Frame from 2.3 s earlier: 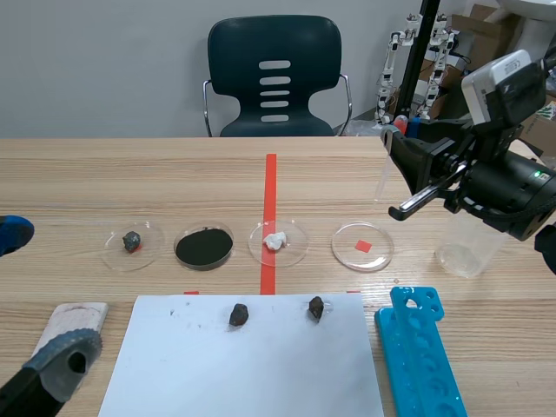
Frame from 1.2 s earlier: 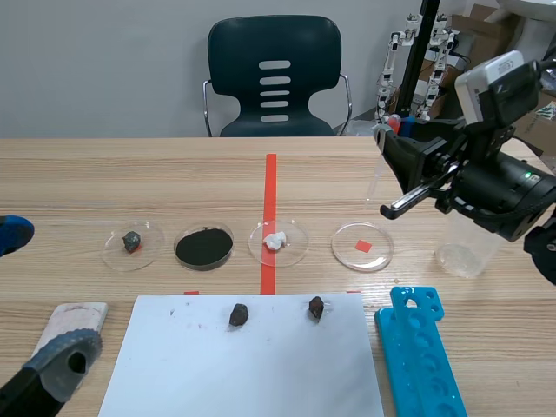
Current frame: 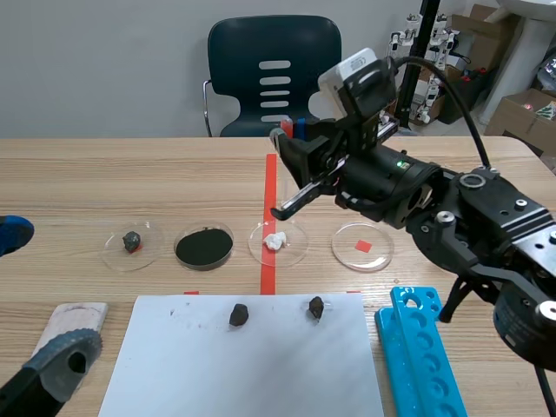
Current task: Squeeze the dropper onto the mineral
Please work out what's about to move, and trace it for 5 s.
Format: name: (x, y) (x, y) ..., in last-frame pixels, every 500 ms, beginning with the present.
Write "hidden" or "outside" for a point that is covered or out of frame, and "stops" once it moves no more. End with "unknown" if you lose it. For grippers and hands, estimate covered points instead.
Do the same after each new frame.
clear plastic dropper with red tape: (286, 155) (287, 176) (291, 168) (286, 169) (283, 171) (284, 173) (284, 175) (282, 174) stops
robot's right gripper: (285, 135) (286, 162) (291, 151) (282, 155) (280, 155) (278, 153) (282, 157) (279, 157) (276, 159) stops

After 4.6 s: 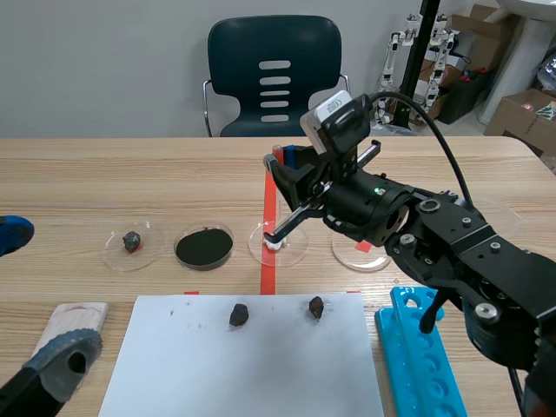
clear plastic dropper with red tape: (279, 176) (278, 176) (278, 176) (279, 175) (279, 175) (279, 175) (290, 172) (319, 166) (348, 160) (366, 157) (365, 154)
robot's right gripper: (276, 160) (276, 160) (276, 159) (277, 159) (277, 159) (277, 159) (280, 146) (291, 125) (369, 129) (373, 132) (374, 125)

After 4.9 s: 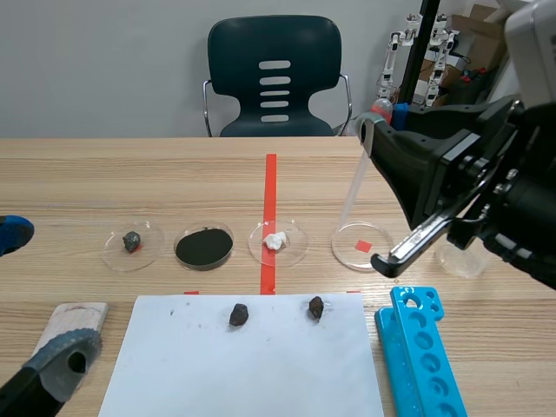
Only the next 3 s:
clear plastic dropper with red tape: (365, 155) (365, 154) (380, 144) stops
robot's right gripper: (374, 127) (374, 125) (392, 114) stops

